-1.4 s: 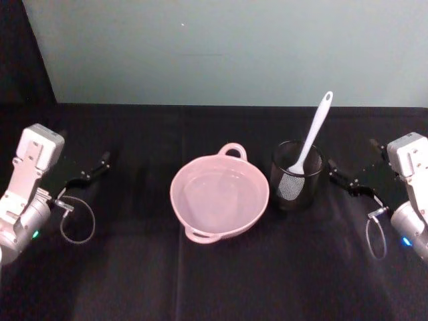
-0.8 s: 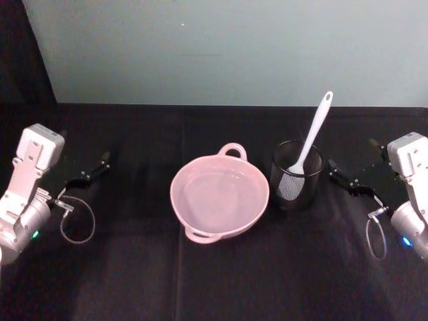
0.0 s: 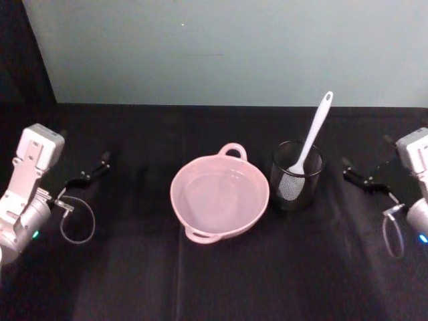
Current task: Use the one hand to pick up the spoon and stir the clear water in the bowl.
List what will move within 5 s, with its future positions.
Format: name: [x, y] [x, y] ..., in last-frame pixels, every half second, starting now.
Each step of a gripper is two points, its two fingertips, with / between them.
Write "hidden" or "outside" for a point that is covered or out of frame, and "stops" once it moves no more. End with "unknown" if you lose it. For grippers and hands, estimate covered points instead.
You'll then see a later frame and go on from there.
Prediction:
white silicone spatula: [306, 150] [306, 150] [306, 150] [306, 150] [306, 150] [305, 150] [303, 149] [311, 123] [304, 80] [244, 118] [225, 156]
robot's right gripper: [345, 162]/[385, 140] [358, 139]/[395, 129] [331, 118]/[353, 126] [308, 112]/[331, 119] [304, 112]/[325, 118] [307, 113]/[322, 117] [314, 115]/[318, 116] [323, 95]/[327, 95] [320, 36]/[325, 33] [242, 83]/[246, 80] [224, 137]/[228, 132]

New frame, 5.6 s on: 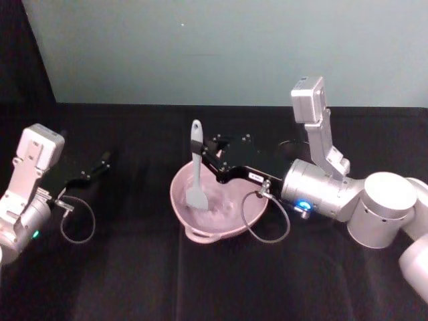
white silicone spatula: [197, 169] [220, 146] [221, 150] [206, 171] [214, 134] [236, 147] [211, 152] [201, 159] [203, 166] [204, 173] [217, 168]
robot's right gripper: [193, 146]/[196, 142] [208, 116]/[213, 112] [237, 129]/[241, 125] [204, 144]/[208, 140] [213, 109]/[217, 106] [231, 122]/[236, 118] [200, 141]/[204, 138] [215, 112]/[219, 108] [241, 124]/[246, 121] [210, 150]/[214, 146] [207, 118]/[211, 115]

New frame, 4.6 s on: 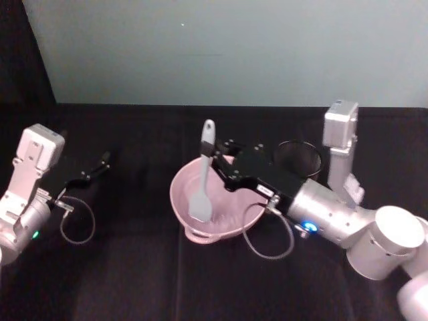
white silicone spatula: [204, 175] [220, 167] [236, 159] [228, 151] [215, 142] [234, 156] [205, 170] [212, 145] [233, 160] [208, 165] [221, 140]
robot's right gripper: [203, 147]/[207, 143] [216, 113]/[220, 109] [240, 125]/[245, 122] [205, 145]/[209, 141] [213, 116]/[217, 113] [237, 132]/[242, 129] [196, 149]/[200, 145] [211, 113]/[215, 110] [238, 127]/[242, 124] [199, 144]/[203, 140] [215, 110]/[220, 106]

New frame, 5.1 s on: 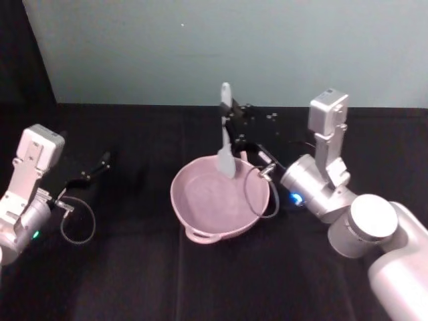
white silicone spatula: [226, 133] [218, 161] [217, 158] [221, 135] [241, 146] [268, 136] [295, 126] [322, 116] [314, 136] [310, 146] [309, 150]
robot's right gripper: [223, 107]/[228, 104] [228, 130]/[233, 127] [194, 142]/[199, 139] [219, 108]/[224, 105] [238, 122]/[243, 119] [262, 90]/[266, 88] [330, 46]/[333, 46] [340, 76]/[343, 77] [327, 104]/[330, 104] [324, 113]/[327, 113] [323, 114]/[326, 115]

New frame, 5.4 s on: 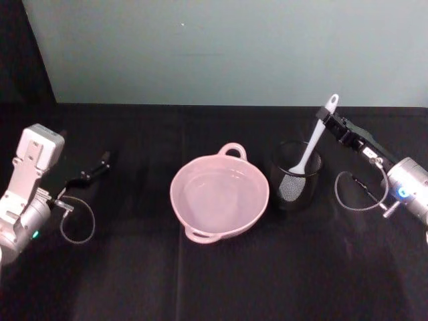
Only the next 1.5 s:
robot's right gripper: [320, 113]/[327, 114] [315, 111]/[331, 115] [317, 125]/[349, 116] [335, 133]/[372, 115]

